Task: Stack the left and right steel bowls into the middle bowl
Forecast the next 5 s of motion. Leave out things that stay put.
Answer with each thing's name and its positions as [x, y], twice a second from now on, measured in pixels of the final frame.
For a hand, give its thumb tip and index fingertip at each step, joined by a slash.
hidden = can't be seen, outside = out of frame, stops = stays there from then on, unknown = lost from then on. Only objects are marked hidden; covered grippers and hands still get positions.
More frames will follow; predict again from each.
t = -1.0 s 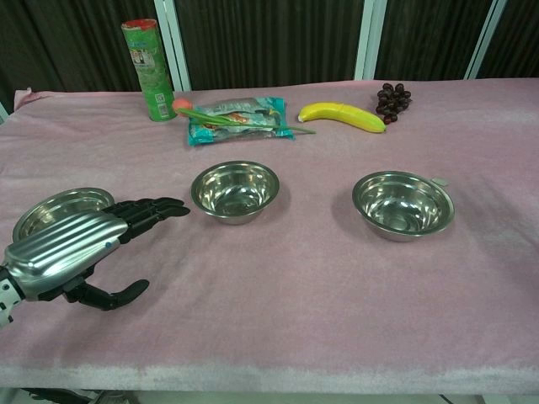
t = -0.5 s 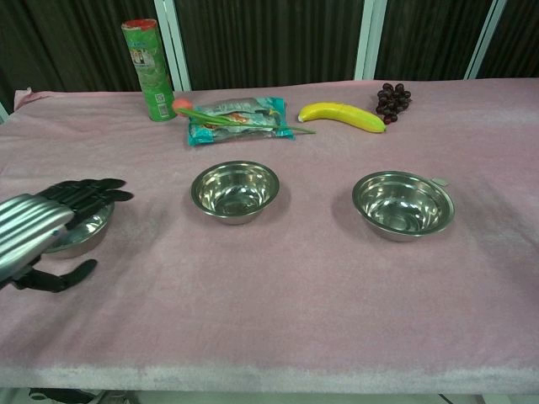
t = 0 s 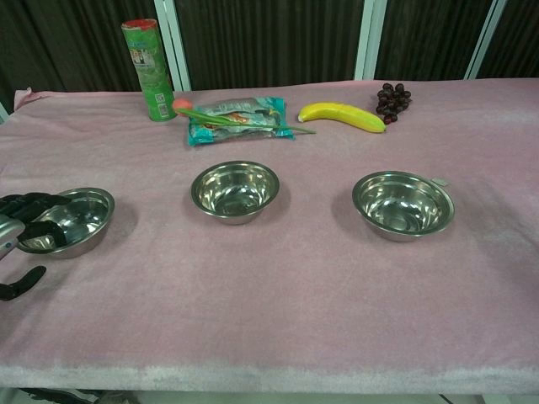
steel bowl: [65, 222] [93, 214] [152, 154] [232, 184] [234, 191] stops
steel bowl: [403, 205] [403, 205] [403, 205] [403, 205] [403, 205] [403, 205] [403, 205] [403, 205] [390, 192] [347, 85] [244, 144]
left robot hand: [44, 268]/[62, 244] [72, 238]/[75, 229] [129, 167]/[132, 160] [212, 197]/[211, 190] [203, 215]/[227, 146] [8, 224]/[40, 143] outside outside outside outside outside
right robot hand: outside outside outside outside outside outside [448, 239]/[419, 203] [418, 244]/[409, 230] [408, 204]/[408, 199] [357, 90]/[357, 83] [256, 150]/[253, 143]

